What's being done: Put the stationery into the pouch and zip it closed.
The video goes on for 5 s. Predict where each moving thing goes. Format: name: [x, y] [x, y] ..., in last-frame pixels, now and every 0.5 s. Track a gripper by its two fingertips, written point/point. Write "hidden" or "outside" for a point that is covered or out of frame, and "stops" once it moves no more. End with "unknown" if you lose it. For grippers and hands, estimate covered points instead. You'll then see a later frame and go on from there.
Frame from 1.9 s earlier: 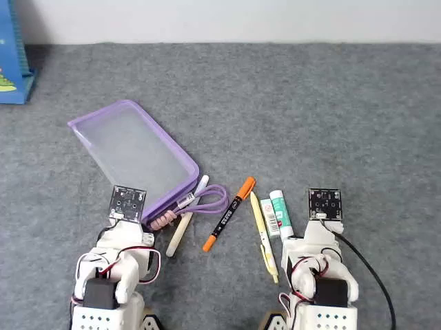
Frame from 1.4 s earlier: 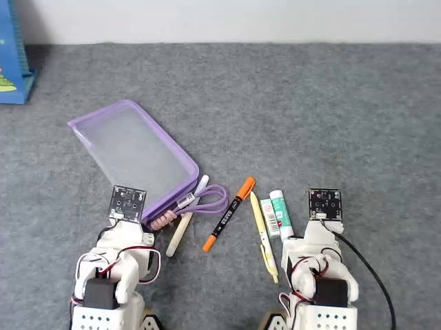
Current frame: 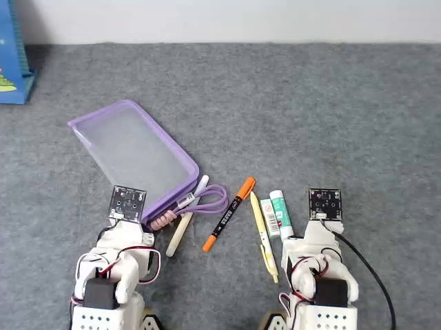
purple mesh zipper pouch: [137, 161] [137, 161] [137, 161] [137, 161] [137, 161] [137, 161] [137, 161] [137, 161] [137, 159] [148, 156] [162, 151]
cream pen with pale blue cap: [187, 216] [187, 216] [187, 216] [187, 216] [187, 216] [187, 216] [187, 216] [187, 216] [188, 217] [200, 221] [199, 221]
left gripper: [128, 236]/[134, 237] [128, 236]/[134, 237] [128, 236]/[134, 237] [123, 236]/[129, 237] [99, 238]/[105, 239] [74, 241]/[81, 240] stops
right gripper: [308, 239]/[314, 239] [308, 239]/[314, 238] [302, 224]/[309, 223] [293, 212]/[300, 210] [268, 204]/[277, 199] [243, 196]/[254, 188] [193, 202]/[206, 189] [193, 208]/[204, 196] [205, 197]/[210, 193] [239, 188]/[245, 185] [259, 198]/[274, 186]

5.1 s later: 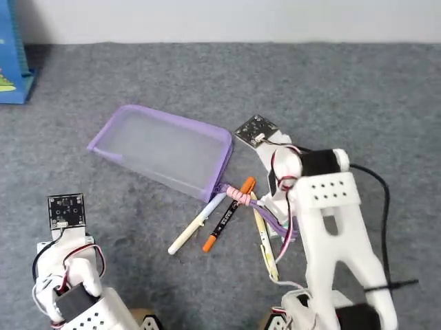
purple mesh zipper pouch: [165, 150] [165, 150] [165, 150] [165, 150] [165, 150] [164, 151] [162, 156] [157, 157] [158, 159] stops
left gripper: [75, 241]/[81, 241] [75, 241]/[81, 241] [75, 241]/[81, 241] [75, 241]/[81, 241] [75, 241]/[81, 241] [75, 241]/[83, 239] [77, 236]/[95, 227] [86, 220]/[129, 208] [110, 204]/[164, 202] [124, 198]/[179, 202] [125, 198]/[181, 202]
right gripper: [263, 199]/[280, 186] [225, 194]/[242, 180] [216, 197]/[233, 182] [220, 202]/[237, 186] [227, 198]/[241, 186] [228, 197]/[233, 192] [217, 198]/[223, 194] [202, 197]/[207, 192] [195, 197]/[201, 192] stops

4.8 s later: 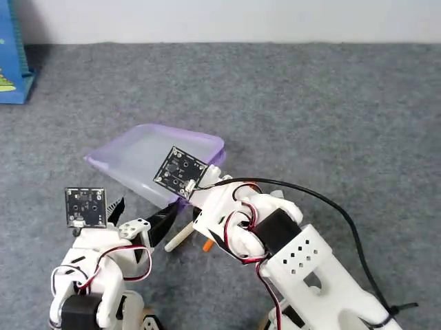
purple mesh zipper pouch: [157, 162] [156, 160] [155, 158] [154, 156] [161, 156] [175, 159] [177, 162] [169, 170] [161, 178] [157, 182] [157, 182]
left gripper: [123, 197]/[179, 201] [128, 198]/[183, 204] [119, 196]/[151, 198] [110, 194]/[119, 193] [109, 192]/[114, 190] [106, 191]/[125, 190] [116, 192]/[155, 199] [113, 190]/[139, 197] [110, 188]/[123, 196] [106, 185]/[114, 192] [106, 182]/[113, 188]
right gripper: [195, 197]/[201, 192] [195, 197]/[201, 192] [208, 191]/[213, 186] [221, 185]/[226, 180] [233, 181]/[238, 176] [233, 189]/[238, 184] [233, 189]/[238, 184] [244, 187]/[268, 174] [256, 185]/[297, 164] [266, 180]/[314, 159] [268, 184]/[306, 170]

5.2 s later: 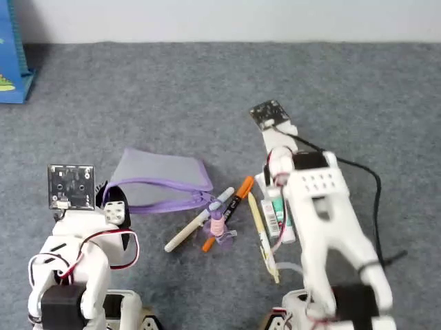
green and white glue stick: [283, 217] [283, 217] [283, 217] [287, 216] [290, 215] [243, 203] [196, 190] [161, 180] [168, 169] [173, 165] [174, 165]
right gripper: [267, 188]/[298, 178] [269, 199]/[292, 192] [271, 202]/[287, 198] [275, 200]/[289, 196] [278, 199]/[292, 193] [236, 194]/[252, 183] [195, 189]/[211, 173] [159, 183]/[175, 166] [156, 185]/[163, 178] [208, 170]/[212, 164] [233, 180]/[242, 174]

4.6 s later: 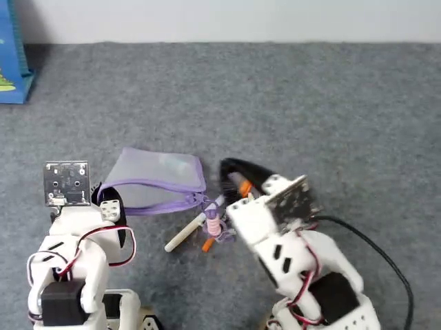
eraser in paper sleeve: hidden hidden [270, 220] [271, 220] [272, 221] [261, 210] [218, 208] [196, 199] [185, 194] [177, 190] [162, 184]
left gripper: [101, 182]/[107, 187] [101, 182]/[107, 187] [101, 182]/[107, 187] [101, 183]/[107, 187] [101, 183]/[107, 188] [101, 184]/[107, 188] [101, 182]/[107, 187] [104, 178]/[111, 182] stops
right gripper: [221, 166]/[225, 160] [236, 183]/[247, 177] [250, 201]/[269, 195] [258, 208]/[277, 203] [261, 210]/[275, 205] [247, 202]/[263, 194] [200, 201]/[215, 188] [180, 196]/[194, 181] [171, 196]/[184, 180] [163, 192]/[176, 176] [150, 183]/[162, 169]

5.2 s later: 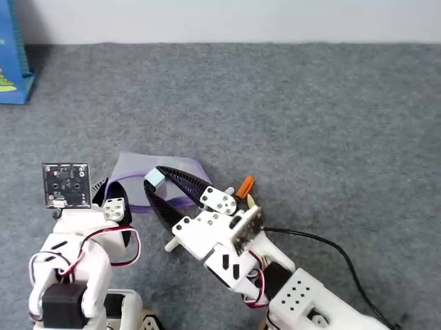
purple mesh zipper pouch: [158, 182] [154, 181] [150, 180] [147, 179] [145, 178] [145, 178] [145, 177] stops
yellow pen: [263, 237] hidden hidden hidden hidden [289, 220] [285, 221] [277, 223] [268, 218] [236, 200] [207, 193]
eraser in paper sleeve: [158, 182] hidden hidden [262, 301] stops
green and white glue stick: [172, 167] [169, 165] [166, 164] [164, 162] [163, 162] stops
left gripper: [107, 177]/[114, 181] [104, 177]/[111, 181] [101, 178]/[108, 182] [99, 179]/[105, 183] [93, 181]/[100, 184] [93, 181]/[100, 184] [93, 181]/[100, 184] [93, 181]/[100, 184] [94, 180]/[101, 184] [94, 178]/[101, 182] [93, 176]/[100, 179]
right gripper: [145, 181]/[157, 166] [182, 171]/[202, 158] [210, 167]/[234, 155] [220, 174]/[245, 164] [259, 180]/[289, 172] [265, 192]/[289, 185] [266, 196]/[284, 191] [265, 193]/[274, 190] [254, 185]/[264, 181] [228, 178]/[241, 171] [206, 185]/[219, 174]

